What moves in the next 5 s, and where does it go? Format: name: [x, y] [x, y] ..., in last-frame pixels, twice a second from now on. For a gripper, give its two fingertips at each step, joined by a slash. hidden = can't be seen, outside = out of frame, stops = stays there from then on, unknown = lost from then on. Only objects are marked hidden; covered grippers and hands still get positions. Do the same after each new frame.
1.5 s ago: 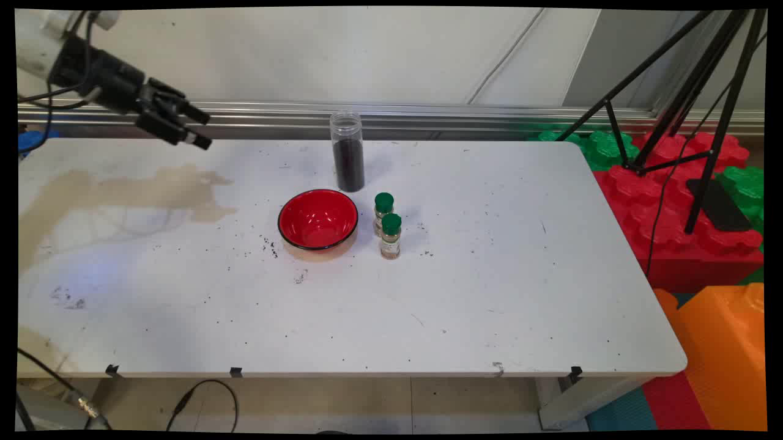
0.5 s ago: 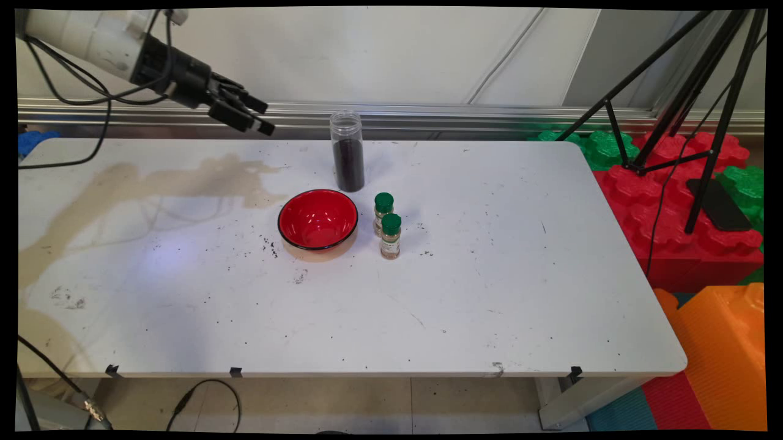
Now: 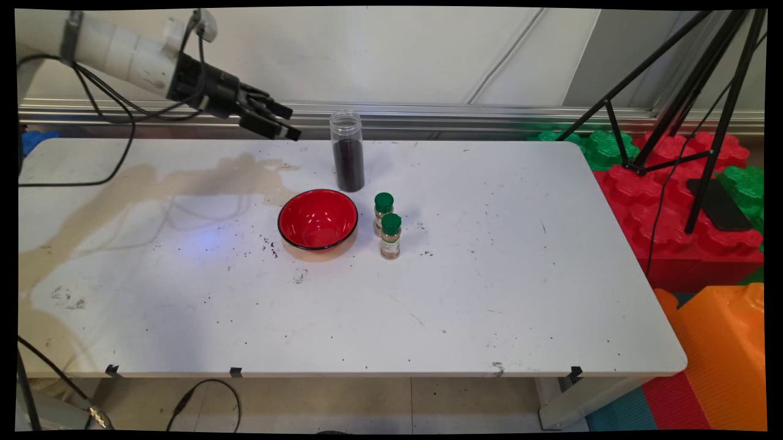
clear jar of dark grains: [349, 153] [349, 153] [349, 153] [349, 153] [349, 153] [349, 152] [350, 152] [349, 149] [343, 136] [333, 114] [322, 99]
black two-finger gripper: [298, 136]/[291, 114] [314, 143]/[306, 120] [329, 150]/[320, 127] [342, 158]/[333, 133] [349, 163]/[340, 137] [354, 162]/[346, 139] [359, 160]/[351, 141] [360, 157]/[353, 140] [355, 145]/[348, 127] [345, 124]/[339, 108] [334, 110]/[329, 94]

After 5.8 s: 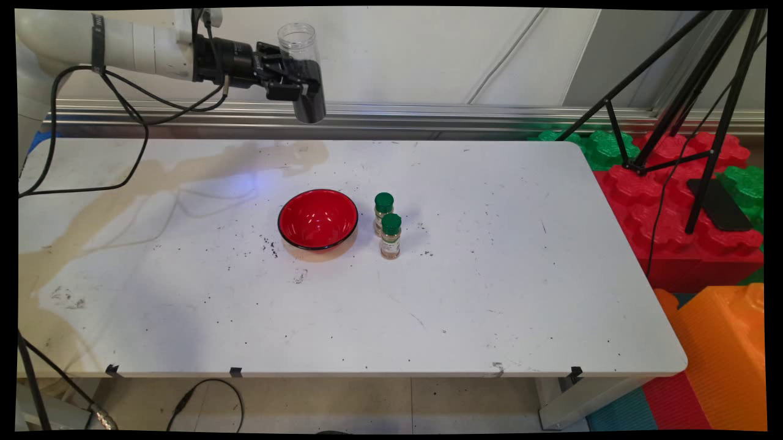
clear jar of dark grains: [303, 75] [303, 83] [304, 93] [306, 109] [308, 121] [307, 129] [306, 137] [304, 142] [302, 142] stops
black two-finger gripper: [317, 88]/[312, 71] [316, 100]/[312, 78] [314, 112]/[312, 86] [315, 126]/[315, 97] [315, 139]/[317, 107] [313, 146]/[315, 114] [310, 153]/[314, 122] [307, 155]/[313, 126] [306, 152]/[313, 126] [306, 146]/[314, 125] [307, 141]/[316, 125]

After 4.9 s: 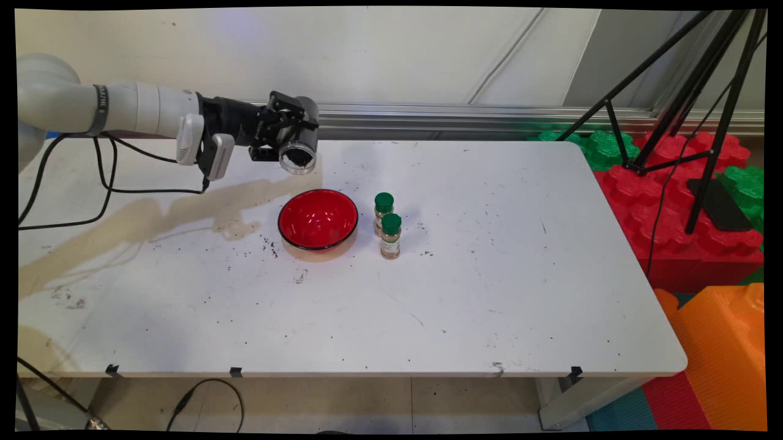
black two-finger gripper: [307, 142]/[316, 125] [309, 139]/[318, 125] [311, 138]/[321, 125] [315, 138]/[324, 126] [318, 137]/[327, 127] [322, 133]/[328, 126] stops

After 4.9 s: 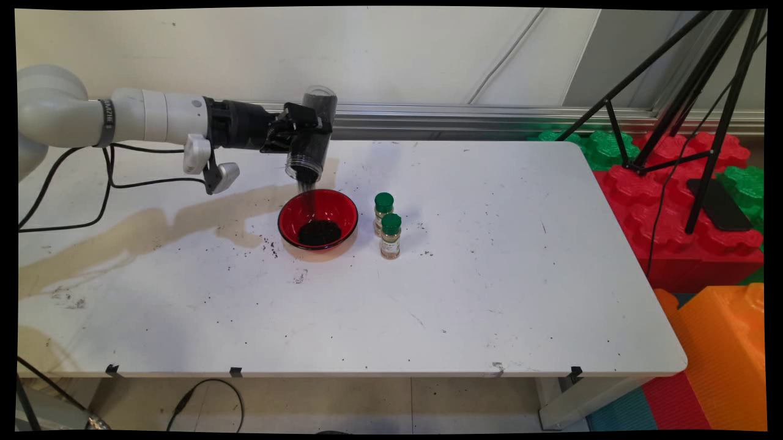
clear jar of dark grains: [312, 133] [312, 133] [312, 134] [310, 136] [306, 139] [302, 142] [297, 136] [296, 121] [299, 110] [312, 105] [326, 101]
black two-finger gripper: [324, 128]/[328, 125] [323, 129]/[328, 125] [321, 132]/[328, 125] [317, 139]/[326, 126] [311, 146]/[321, 125] [306, 153]/[315, 125] [301, 152]/[307, 119] [303, 140]/[307, 106] [309, 129]/[310, 99] [322, 121]/[322, 96] [336, 114]/[335, 93]

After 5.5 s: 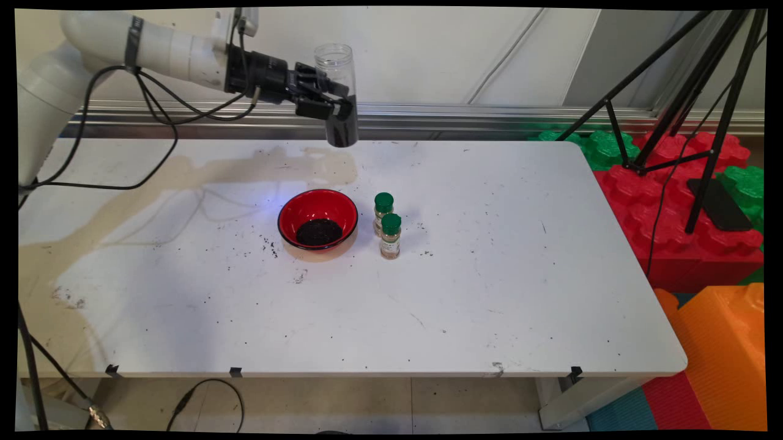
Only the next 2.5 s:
clear jar of dark grains: [339, 97] [352, 109] [364, 122] [370, 136] [372, 145] [373, 149]
black two-finger gripper: [350, 108]/[347, 90] [361, 120]/[359, 104] [373, 133]/[372, 118] [380, 144]/[377, 129] [382, 154]/[380, 139] [383, 159]/[380, 143]

